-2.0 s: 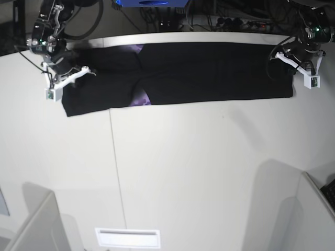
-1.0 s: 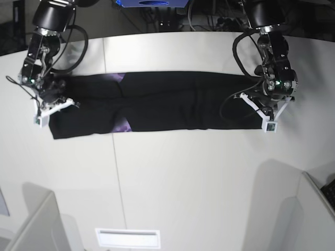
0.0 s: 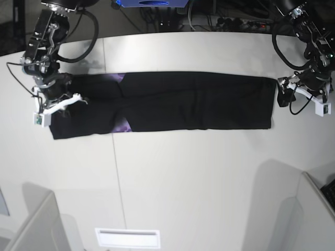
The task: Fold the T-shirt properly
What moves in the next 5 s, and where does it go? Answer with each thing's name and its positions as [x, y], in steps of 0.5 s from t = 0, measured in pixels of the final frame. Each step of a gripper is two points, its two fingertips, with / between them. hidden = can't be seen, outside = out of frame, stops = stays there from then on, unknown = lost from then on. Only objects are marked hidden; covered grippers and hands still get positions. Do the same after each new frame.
black T-shirt with sun print: [159, 104] [159, 104] [161, 103] [179, 102] [167, 102] [160, 102] [157, 102] stops
robot's left gripper: [305, 101]/[279, 106] [276, 106]/[252, 109] [269, 102]/[267, 102] [292, 105]/[290, 105] [246, 101]/[244, 101] [192, 106]/[191, 105] [188, 104]/[187, 103] [189, 104]/[187, 103] [187, 112]/[164, 107] [250, 105]/[250, 105] [298, 87]/[298, 87]
robot's right gripper: [69, 120]/[69, 120] [70, 111]/[70, 111] [71, 106]/[71, 106] [75, 105]/[75, 105] [76, 105]/[76, 105] [76, 104]/[76, 104] [76, 103]/[76, 103] [76, 103]/[76, 103] [76, 103]/[76, 103] [90, 117]/[78, 111] [86, 118]/[70, 108]

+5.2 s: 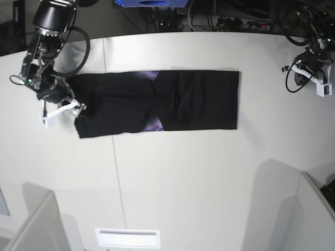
black T-shirt with sun print: [155, 102] [155, 102] [153, 104] [154, 105] [165, 104] [180, 103] [187, 104] [188, 103] stops
robot's left gripper: [296, 85]/[296, 85] [267, 87]/[267, 87] [246, 95]/[246, 95] [212, 94]/[212, 94] [224, 94]/[224, 94] [230, 92]/[230, 92] [234, 86]/[234, 86] [258, 74]/[258, 74] [273, 67]/[273, 67] stops
robot's right gripper: [87, 117]/[71, 107] [101, 113]/[84, 106] [91, 112]/[89, 111] [92, 123]/[90, 122] [139, 117]/[137, 117] [174, 114]/[172, 114] [195, 111]/[192, 111] [201, 112]/[199, 113] [204, 111]/[202, 112] [216, 100]/[202, 103] [236, 84]/[223, 91]

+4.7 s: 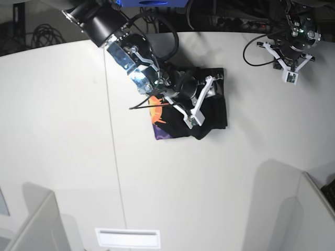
black T-shirt with sun print: [188, 102] [191, 102] [192, 102] [192, 102] [192, 102] [192, 102] [187, 99] [180, 96] [173, 93] [165, 93] [157, 93]
robot's left gripper: [274, 68]/[273, 68] [274, 68]/[274, 68] [271, 77]/[271, 77] [266, 105]/[241, 99] [230, 110]/[210, 110] [217, 110]/[203, 110] [206, 107]/[202, 106] [193, 110]/[190, 107] [185, 114]/[184, 110] [167, 116]/[167, 112] [154, 116]/[155, 112]
robot's right gripper: [220, 98]/[206, 102] [248, 77]/[236, 87] [196, 129]/[196, 129] [157, 124]/[156, 124] [149, 117]/[149, 117] [126, 117]/[126, 117] [73, 101]/[72, 101] [49, 91]/[49, 91] [50, 81]/[50, 81] [51, 76]/[51, 76] [54, 73]/[54, 72]

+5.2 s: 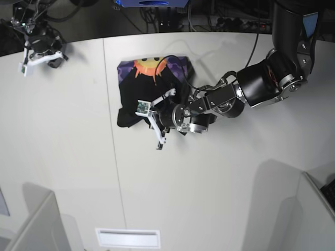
robot's left gripper: [147, 114]/[148, 110] [145, 113]/[146, 109] [145, 110]/[146, 106] [140, 130]/[144, 105] [134, 167]/[129, 145] [198, 129]/[198, 129] [227, 68]/[227, 68] [223, 16]/[223, 16] outside outside [212, 2]/[212, 2]
robot's right gripper: [54, 70]/[54, 70] [54, 68]/[54, 68] [55, 67]/[55, 67] [55, 67]/[55, 67] [49, 71]/[49, 71] [61, 72]/[61, 72] [60, 60]/[60, 60] [75, 20]/[74, 20] outside outside [119, 5]/[119, 5]

